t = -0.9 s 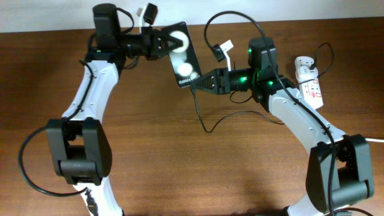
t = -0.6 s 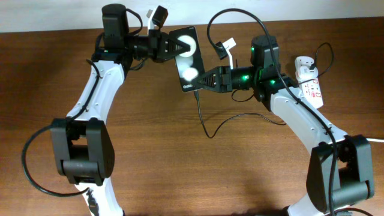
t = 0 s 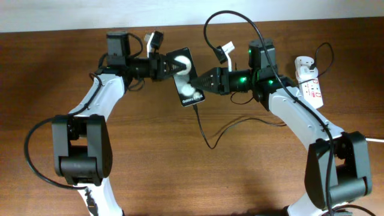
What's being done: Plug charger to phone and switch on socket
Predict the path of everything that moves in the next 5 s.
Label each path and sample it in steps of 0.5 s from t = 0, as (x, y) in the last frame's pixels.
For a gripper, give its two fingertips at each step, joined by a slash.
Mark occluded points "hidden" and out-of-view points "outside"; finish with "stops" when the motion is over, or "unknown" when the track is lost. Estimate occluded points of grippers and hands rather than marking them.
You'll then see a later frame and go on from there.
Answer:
black smartphone: (185, 77) (177, 88) (168, 100) (162, 107) stops
robot's left gripper: (185, 66)/(185, 66) (170, 94)/(170, 94) (162, 98)/(162, 98) (157, 103)/(162, 97) (149, 106)/(162, 93) (112, 75)/(135, 61) (95, 51)/(121, 37) stops
robot's right gripper: (193, 83)/(197, 85) (193, 83)/(198, 85) (193, 84)/(198, 86) (193, 84)/(198, 86) (193, 87)/(198, 88) (213, 94)/(231, 96) (330, 75)/(330, 75) (334, 76)/(334, 76) (322, 78)/(322, 78) (316, 78)/(316, 78) (314, 80)/(314, 80)

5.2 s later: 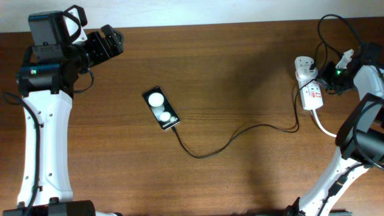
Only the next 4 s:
robot's left gripper: (95, 51)/(121, 37) (95, 51)/(121, 37) (95, 51)/(121, 37) (94, 51)/(121, 37) (94, 51)/(121, 37) (94, 51)/(121, 37) (86, 87)/(119, 83) (100, 137)/(133, 140) (100, 135)/(133, 138)
robot's right gripper: (313, 80)/(313, 81) (325, 98)/(325, 98) (296, 85)/(326, 89) (262, 112)/(292, 106) (266, 128)/(298, 122) (264, 132)/(295, 126) stops

